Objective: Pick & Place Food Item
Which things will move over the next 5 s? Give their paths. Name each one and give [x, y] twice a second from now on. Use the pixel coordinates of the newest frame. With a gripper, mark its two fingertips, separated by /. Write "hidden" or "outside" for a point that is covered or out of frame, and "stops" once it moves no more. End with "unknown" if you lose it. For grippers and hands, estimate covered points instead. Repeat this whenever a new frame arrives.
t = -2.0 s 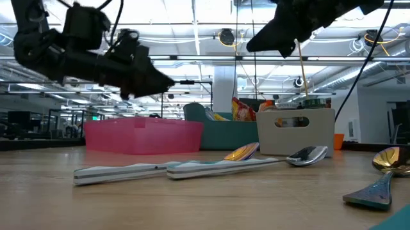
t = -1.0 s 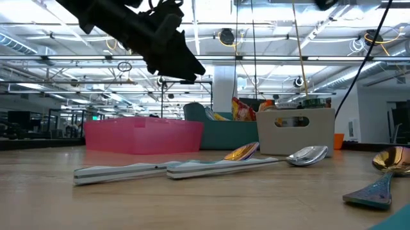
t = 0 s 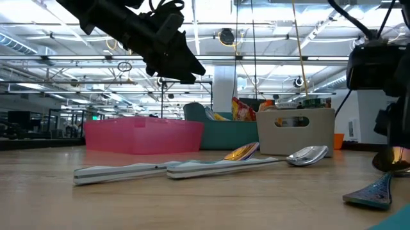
iridescent metal spoon: [383, 179] [383, 179] [324, 139] [264, 100] [219, 78] [213, 69] [197, 68] [145, 102] hidden hidden hidden
robot's left gripper: [196, 78]/[204, 72] [196, 79]/[204, 72] [196, 79]/[204, 72] [196, 78]/[205, 71] [208, 69]/[213, 54] [208, 85]/[212, 77] [202, 74]/[202, 74] [144, 108]/[145, 108] [128, 122]/[130, 121] [128, 119]/[135, 118] [143, 93]/[148, 87]
robot's right gripper: [405, 125]/[393, 146] [391, 146]/[385, 158] [373, 141]/[373, 141] [302, 50]/[302, 50] [254, 60]/[254, 60] [248, 50]/[248, 50] [255, 56]/[256, 57] [258, 47]/[259, 49] [258, 49]/[259, 51] [257, 50]/[259, 52] [256, 44]/[256, 47]

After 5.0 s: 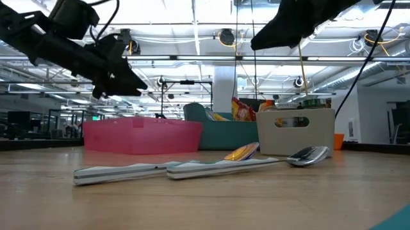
teal plastic spoon: [400, 222] [400, 222] [400, 222] [400, 222] [372, 208] [301, 54] [220, 76] [207, 75] [196, 59] [188, 61] [189, 61]
robot's left gripper: [143, 93]/[148, 87] [144, 88]/[149, 81] [143, 90]/[148, 83] [143, 91]/[148, 83] [143, 91]/[148, 83] [146, 86]/[151, 76] [175, 56]/[177, 43] [212, 86]/[218, 80] [216, 93]/[222, 88] [220, 84]/[227, 78] [220, 84]/[227, 78]
robot's right gripper: [256, 44]/[256, 47] outside outside outside outside [314, 35]/[314, 35] [262, 69]/[262, 69] [254, 74]/[254, 74] [239, 37]/[239, 37] [224, 22]/[224, 22] [208, 12]/[208, 12]

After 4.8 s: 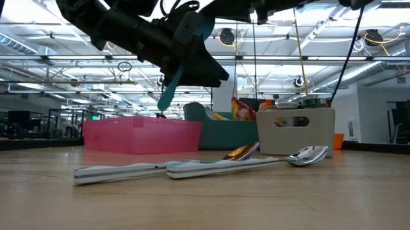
teal plastic spoon: [186, 62] [195, 59] [203, 57] [205, 56] [207, 56] [179, 74] [140, 99] hidden hidden hidden hidden
robot's left gripper: [220, 84]/[227, 77] [220, 83]/[227, 78] [220, 84]/[227, 78] [225, 78]/[231, 69] [229, 72]/[230, 71] [186, 61]/[186, 60] [145, 106]/[146, 106] [132, 117]/[136, 117] [131, 114]/[141, 115] [143, 99]/[151, 96] [140, 108]/[149, 105]
robot's right gripper: [213, 13]/[213, 13] [216, 14]/[216, 14] [242, 28]/[242, 28] [250, 34]/[250, 34] [249, 36]/[249, 36] [257, 26]/[258, 26] [256, 27]/[257, 28] [256, 29]/[257, 30] [256, 31]/[257, 31] [262, 13]/[258, 23] [343, 100]/[334, 120]

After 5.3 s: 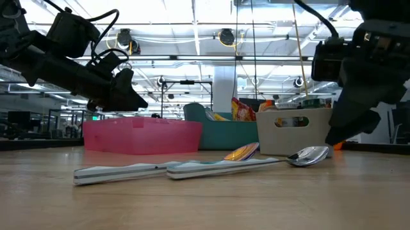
silver spoon with teal-patterned handle: [248, 164] [248, 164] [244, 160] [248, 98] [250, 41] [231, 81] [228, 80] [228, 77] [211, 66] [148, 76] [131, 102]
robot's left gripper: [140, 108]/[149, 105] [140, 109]/[149, 106] [140, 110]/[148, 107] [140, 110]/[148, 107] [167, 74]/[170, 59] [210, 56]/[210, 39] [226, 88]/[232, 76] [227, 89]/[229, 83] [217, 68]/[217, 67] [148, 79]/[149, 78] [134, 102]/[136, 100]
robot's right gripper: [333, 118]/[331, 133] [320, 138]/[320, 153] [316, 141]/[316, 146] [306, 94]/[306, 94] [290, 36]/[290, 36] [281, 61]/[281, 61] [277, 57]/[277, 57] [277, 57]/[277, 57] [278, 47]/[278, 48] [282, 36]/[282, 38] [279, 41]/[280, 43]

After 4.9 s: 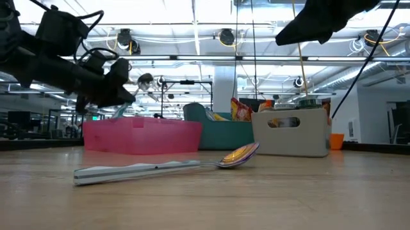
silver spoon with teal-patterned handle: [132, 98] [128, 119] [128, 119] [128, 121] [128, 121] [128, 121] [128, 122] [128, 122] [137, 118] [151, 109] [142, 111]
robot's left gripper: [135, 99]/[137, 98] [133, 106]/[136, 104] [134, 106]/[137, 104] [141, 108]/[148, 100] [134, 108]/[140, 105] [117, 116]/[123, 115] [117, 112]/[125, 112] [107, 122]/[115, 123] [111, 121]/[113, 122] [132, 99]/[133, 100] [126, 95]/[124, 98]

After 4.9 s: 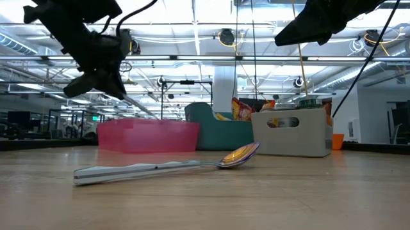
silver spoon with teal-patterned handle: [145, 111] [133, 114] [133, 123] [133, 128] [133, 128] [131, 128] [136, 123] [140, 119] [150, 118] [158, 118] hidden
robot's left gripper: [127, 94]/[126, 97] [131, 85]/[128, 94] [139, 77]/[140, 88] [134, 98]/[138, 101] [109, 119]/[117, 119] [110, 123]/[113, 122] [118, 108]/[118, 109] [121, 99]/[118, 102] [138, 106]/[134, 109] [145, 104]/[141, 108] [149, 95]/[142, 107]

